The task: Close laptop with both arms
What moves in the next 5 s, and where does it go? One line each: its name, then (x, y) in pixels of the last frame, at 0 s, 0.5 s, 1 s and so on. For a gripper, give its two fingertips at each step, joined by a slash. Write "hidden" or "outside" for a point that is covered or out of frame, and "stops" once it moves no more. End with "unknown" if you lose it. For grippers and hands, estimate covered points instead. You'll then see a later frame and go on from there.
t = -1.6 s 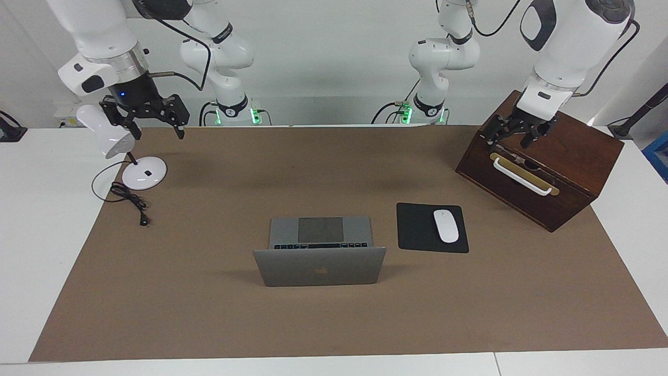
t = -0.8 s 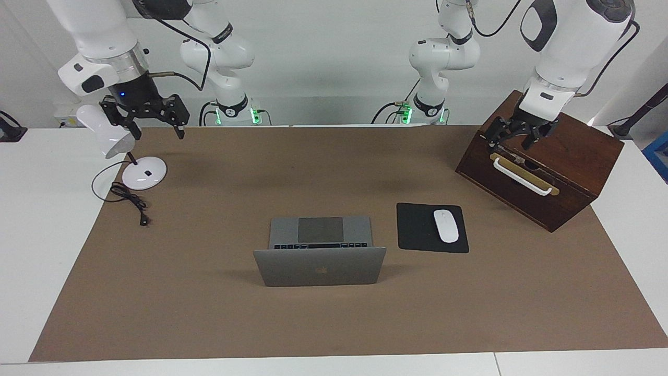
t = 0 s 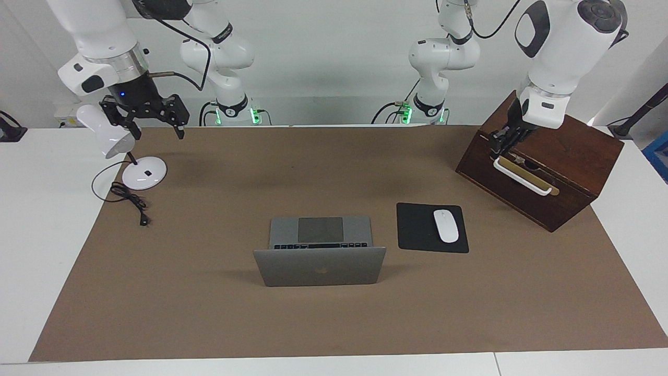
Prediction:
robot's left gripper: (494, 156)/(502, 152) (467, 166)/(468, 165) (443, 173)/(443, 173) (423, 179)/(423, 179) (411, 187)/(411, 186) (392, 199)/(391, 198) (378, 210)/(378, 210) (371, 224)/(371, 224) (363, 224)/(363, 224) stops
robot's right gripper: (140, 137)/(180, 137) (141, 137)/(181, 137) (148, 143)/(176, 141) (162, 146)/(162, 146) (165, 155)/(166, 155) (184, 169)/(184, 169) (205, 185)/(205, 185) (228, 202)/(228, 202) (247, 220)/(247, 220) (266, 239)/(266, 239) (287, 257)/(287, 257)

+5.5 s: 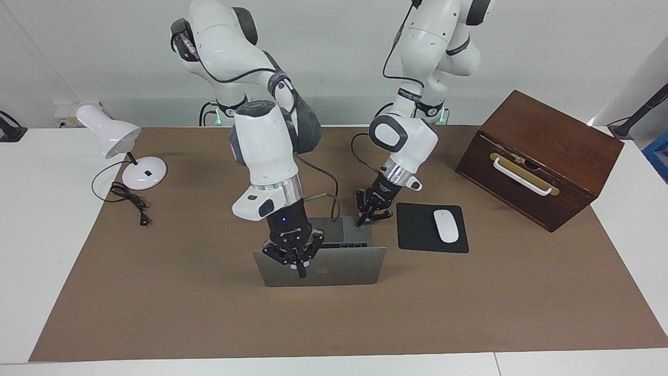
robot's right gripper: (302, 276)/(303, 276) (310, 277)/(311, 277) (310, 278)/(311, 278) (312, 275)/(312, 275) (309, 271)/(309, 271) (308, 269)/(309, 269) (308, 269)/(309, 269) (308, 269)/(309, 269) (308, 269)/(309, 269) (307, 267)/(307, 267) (309, 262)/(309, 262)

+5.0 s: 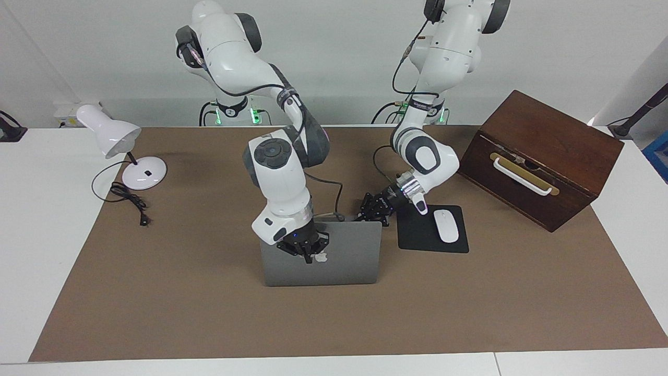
robot's right gripper: (309, 261)/(309, 261) (310, 257)/(310, 257) (309, 254)/(309, 254) (308, 252)/(308, 252) (309, 249)/(310, 249) (309, 248)/(309, 248) (308, 247)/(308, 247) (307, 246)/(307, 246) (307, 245)/(307, 245) (305, 241)/(305, 241) (277, 239)/(278, 239)

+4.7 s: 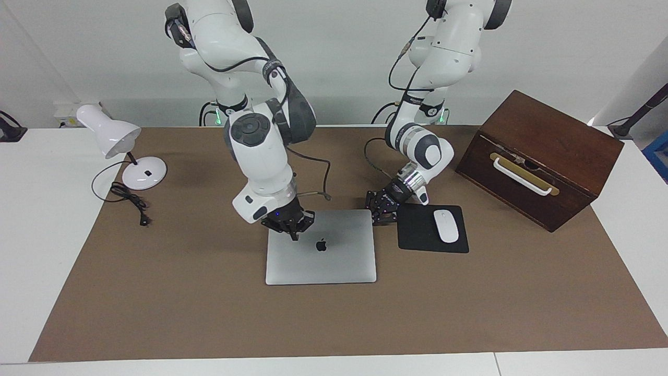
robot's left gripper: (363, 227)/(363, 227) (368, 226)/(368, 226) (376, 226)/(376, 226) (381, 227)/(380, 227) (379, 225)/(379, 225) (389, 232)/(389, 232) (397, 245)/(396, 245) (419, 258)/(419, 258) (462, 270)/(462, 270) (484, 260)/(484, 260) (497, 229)/(497, 229)
robot's right gripper: (296, 238)/(296, 238) (260, 238)/(260, 238) (226, 227)/(226, 227) (203, 207)/(203, 207) (181, 184)/(181, 183) (177, 166)/(177, 166) (174, 148)/(175, 148) (147, 143)/(178, 142) (126, 141)/(170, 141) (132, 141)/(174, 141) (138, 141)/(180, 140)

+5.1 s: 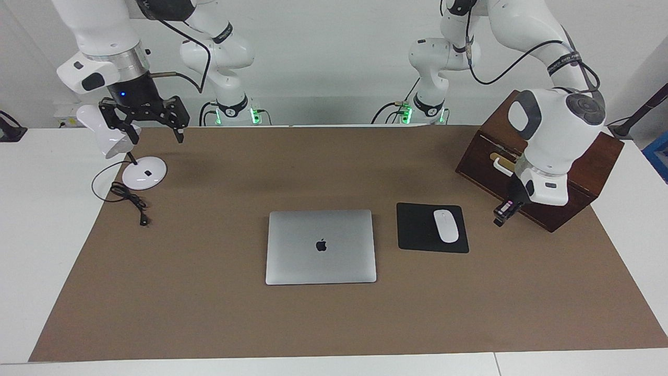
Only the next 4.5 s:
robot's left gripper: (500, 223)/(500, 223) (507, 199)/(509, 197) (498, 200)/(514, 190) (497, 200)/(519, 186) (499, 196)/(523, 184) (502, 164)/(529, 155) (493, 156)/(522, 150) (493, 153)/(523, 148) stops

